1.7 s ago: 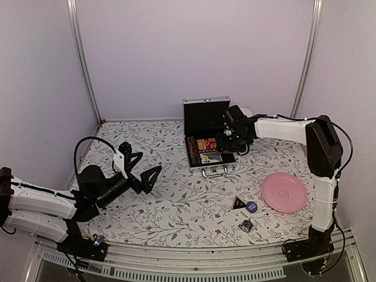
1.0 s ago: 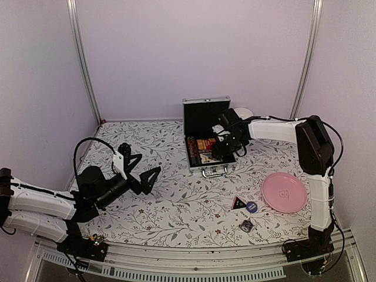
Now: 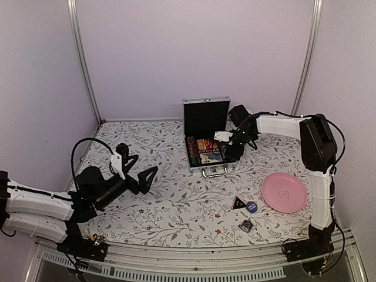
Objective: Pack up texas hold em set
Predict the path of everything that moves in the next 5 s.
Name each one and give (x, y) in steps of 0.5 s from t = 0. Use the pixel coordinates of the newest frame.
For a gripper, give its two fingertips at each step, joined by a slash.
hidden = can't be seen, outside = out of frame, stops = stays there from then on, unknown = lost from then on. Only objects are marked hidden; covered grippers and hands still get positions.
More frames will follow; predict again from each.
robot's left gripper: (138, 156)/(157, 168) (138, 158)/(157, 169) (138, 158)/(157, 169) (135, 153)/(154, 162) (117, 143)/(136, 147) (110, 148)/(128, 152) (109, 146)/(127, 152) stops
robot's right gripper: (227, 159)/(230, 144) (225, 154)/(229, 137) (227, 156)/(232, 138) (226, 154)/(231, 137) (231, 121)/(245, 106) (225, 179)/(243, 172) (233, 225)/(249, 215) (240, 231)/(252, 223) (240, 221)/(245, 217) (236, 157)/(242, 156) (233, 151)/(237, 148)

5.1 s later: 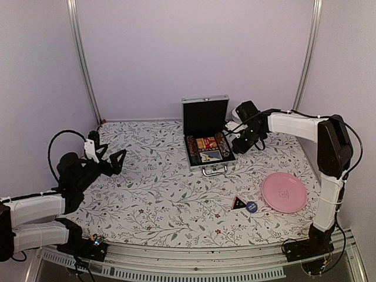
robot's left gripper: (108, 145)/(126, 151) (109, 146)/(126, 152) (110, 147)/(127, 153) (111, 147)/(128, 153) (110, 147)/(127, 153) (105, 146)/(123, 150) (104, 146)/(121, 146) (103, 147)/(120, 147) stops
robot's right gripper: (235, 150)/(238, 147) (232, 154)/(233, 150) (229, 156)/(230, 152) (228, 157)/(230, 147) (226, 147)/(230, 137) (231, 153)/(243, 148) (222, 202)/(239, 201) (225, 211)/(242, 211) (230, 207)/(249, 207) (230, 205)/(251, 204) (231, 206)/(249, 204)

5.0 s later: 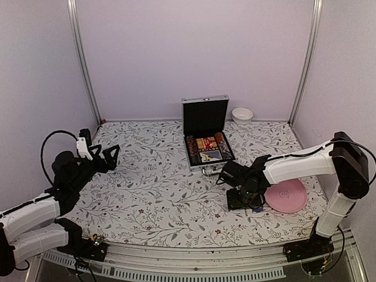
black triangular all-in marker: (238, 204) (238, 203) hidden hidden hidden hidden hidden (205, 144) stops
robot's left gripper: (101, 146)/(118, 147) (102, 147)/(119, 148) (104, 147)/(121, 147) (107, 150)/(124, 150) (109, 153)/(125, 152) (110, 153)/(126, 152) (111, 153)/(127, 152) (111, 153)/(127, 153) (110, 151)/(127, 152) (104, 146)/(123, 148) (103, 145)/(121, 147)
robot's right gripper: (231, 206)/(249, 204) (231, 202)/(246, 200) (223, 183)/(237, 181) (210, 150)/(223, 147) (208, 143)/(220, 142) (203, 142)/(214, 141) (202, 142)/(215, 141) (200, 141)/(214, 140) (214, 122)/(230, 121) (241, 182)/(258, 181) (244, 198)/(260, 201)

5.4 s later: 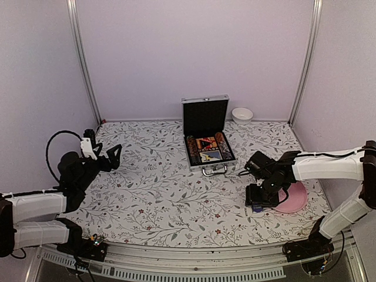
blue small blind button: (257, 207) (257, 207) (257, 207) (257, 206) (257, 206) (257, 206) (257, 206) (257, 206) (251, 202) (237, 184) (225, 157)
robot's right gripper: (246, 204)/(262, 205) (249, 207)/(265, 208) (250, 205)/(265, 207) (251, 203)/(264, 206) (251, 202)/(266, 205) (252, 202)/(265, 205) (251, 204)/(264, 206) (250, 204)/(263, 206) (247, 201)/(258, 203) (233, 182)/(244, 183) (221, 153)/(231, 154)

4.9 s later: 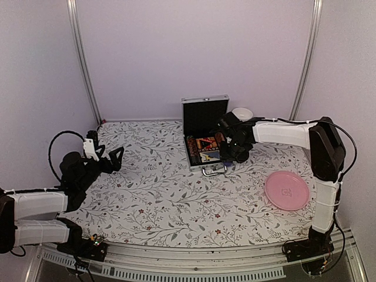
blue small blind button: (228, 162) (219, 154) (216, 155) stops
robot's right gripper: (223, 158)/(233, 159) (215, 147)/(225, 147) (213, 149)/(223, 150) (211, 150)/(223, 150) (216, 146)/(232, 146) (234, 164)/(252, 164) (227, 198)/(246, 198) (231, 210)/(249, 208) (233, 211)/(250, 209) stops

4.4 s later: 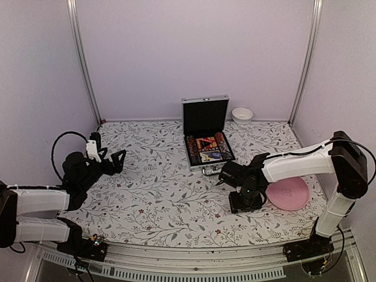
white dealer button: (243, 210) (242, 210) (242, 210) (227, 183) (214, 162) (207, 157) (206, 159) hidden hidden hidden hidden
robot's right gripper: (234, 211)/(249, 209) (235, 211)/(248, 210) (235, 211)/(247, 209) (221, 185)/(233, 184) (207, 151)/(218, 150) (202, 152)/(213, 151) (201, 157)/(211, 156) (200, 158)/(212, 156) (200, 160)/(213, 158) (197, 162)/(210, 161) (184, 171)/(196, 169)

